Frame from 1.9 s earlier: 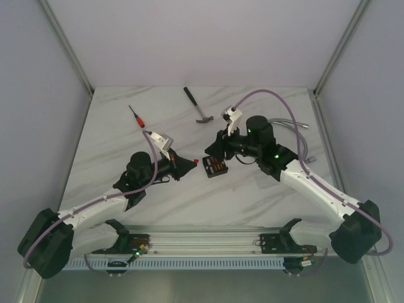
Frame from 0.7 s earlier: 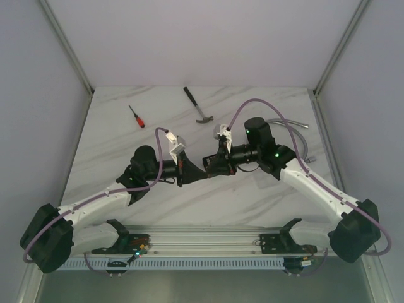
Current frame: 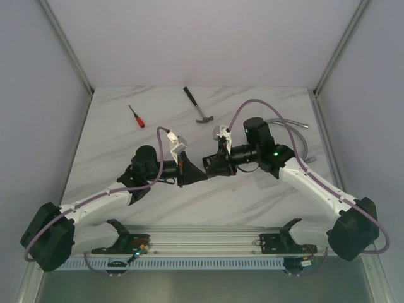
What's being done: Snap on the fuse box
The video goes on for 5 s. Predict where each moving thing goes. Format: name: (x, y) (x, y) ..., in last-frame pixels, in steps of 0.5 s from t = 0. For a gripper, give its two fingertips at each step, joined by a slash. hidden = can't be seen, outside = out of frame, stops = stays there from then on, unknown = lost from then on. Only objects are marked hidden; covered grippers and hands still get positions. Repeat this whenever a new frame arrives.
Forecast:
small red fuse: (210, 177) (210, 176) (219, 166) (222, 161) (221, 160) (219, 160) (219, 160) (219, 161) (219, 161) stops
robot's left gripper: (208, 176)/(208, 176) (208, 174)/(208, 175) (200, 162)/(208, 170) (187, 158)/(203, 160) (183, 160)/(198, 156) stops
robot's right gripper: (206, 173)/(206, 172) (206, 172)/(206, 172) (211, 164)/(211, 164) (221, 156)/(221, 156) (219, 155)/(219, 155) (219, 156)/(219, 156) (218, 155)/(218, 155) (219, 157)/(219, 157) (219, 157)/(219, 157) (218, 157)/(218, 157) (215, 159)/(216, 158)

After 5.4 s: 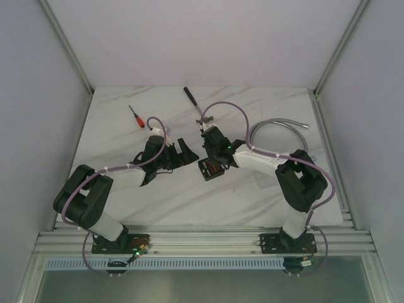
robot's left gripper: (184, 162)/(198, 157) (185, 162)/(199, 157) (186, 163)/(199, 158) (186, 163)/(199, 158) (186, 164)/(199, 158) (186, 164)/(200, 159) (189, 167)/(202, 162) (195, 173)/(204, 169) (198, 174)/(205, 171) stops
robot's right gripper: (213, 160)/(215, 160) (214, 160)/(215, 160) (215, 161)/(216, 161) (217, 159)/(217, 159) (218, 161)/(219, 160) (217, 163)/(217, 163) (214, 167)/(218, 165) (214, 165)/(215, 165) (215, 167)/(215, 167) stops

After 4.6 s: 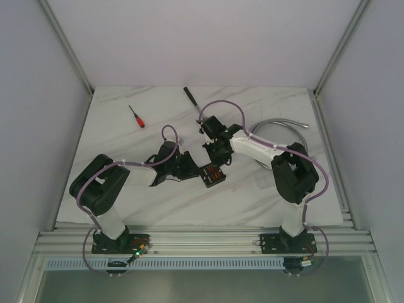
robot's left gripper: (199, 175)/(203, 173) (199, 175)/(203, 173) (199, 175)/(203, 173) (199, 175)/(204, 173) (198, 175)/(204, 172) (194, 172)/(204, 168) (196, 172)/(204, 169) (197, 173)/(204, 170) (193, 168)/(205, 164) (183, 168)/(199, 165) (181, 169)/(198, 166)
robot's right gripper: (216, 168)/(216, 168) (216, 169)/(216, 169) (216, 169)/(216, 169) (215, 168)/(215, 168) (214, 167)/(216, 167) (215, 164)/(217, 163) (214, 166)/(214, 166) (216, 167)/(216, 167) (221, 164)/(231, 162) (253, 171)/(275, 174) (261, 173)/(281, 180)

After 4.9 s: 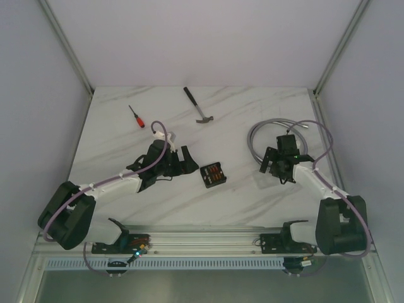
clear plastic cover: (266, 179) (254, 182) (247, 182) (246, 182) (244, 182) (243, 181) (242, 181) (240, 179) stops
robot's right gripper: (263, 171)/(284, 178) (246, 177)/(264, 181) (239, 183)/(256, 184) (243, 182)/(260, 182) (238, 183)/(256, 182) (234, 182)/(254, 179) (234, 182)/(255, 178) (229, 178)/(250, 175) (239, 173)/(259, 175) (247, 182)/(254, 185) (248, 184)/(251, 186)

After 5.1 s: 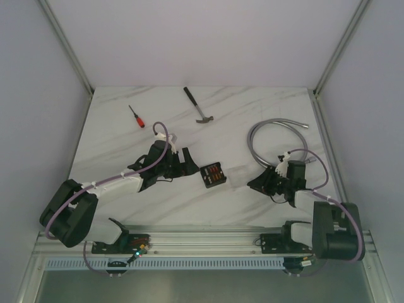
clear plastic cover: (238, 177) (237, 176) (235, 173) (227, 173) (220, 172) (214, 173) stops
robot's left gripper: (182, 172)/(198, 169) (182, 172)/(199, 169) (183, 172)/(199, 169) (185, 174)/(201, 169) (194, 173)/(207, 165) (198, 176)/(207, 170) (200, 176)/(207, 171) (201, 175)/(207, 171) (200, 177)/(207, 173) stops
robot's right gripper: (248, 184)/(251, 186) (248, 178)/(250, 180) (247, 178)/(248, 178) (246, 166)/(246, 166) (229, 171)/(229, 171) (224, 173)/(224, 173) (224, 174)/(224, 174) (223, 177)/(226, 179) (224, 173)/(232, 175) (218, 176)/(225, 177) (217, 177)/(227, 177)

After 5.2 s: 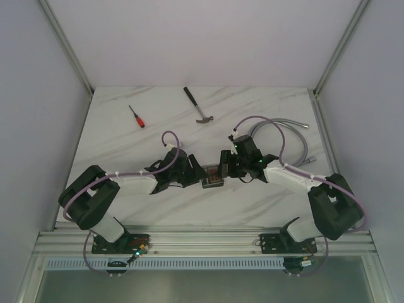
robot's left gripper: (199, 180)/(208, 175) (202, 183)/(211, 179) (202, 184)/(211, 180) (203, 183)/(209, 180) (201, 183)/(208, 180) (202, 184)/(209, 181) (201, 184)/(207, 181) (195, 182)/(203, 178) (197, 167)/(206, 163) (200, 170)/(206, 167) (198, 174)/(203, 171)
robot's right gripper: (216, 175)/(227, 174) (214, 176)/(224, 176) (215, 177)/(223, 176) (216, 178)/(224, 177) (215, 178)/(225, 178) (217, 180)/(224, 180) (219, 179)/(224, 179) (218, 174)/(226, 174) (216, 166)/(222, 167) (217, 167)/(221, 167) (209, 159)/(213, 158)

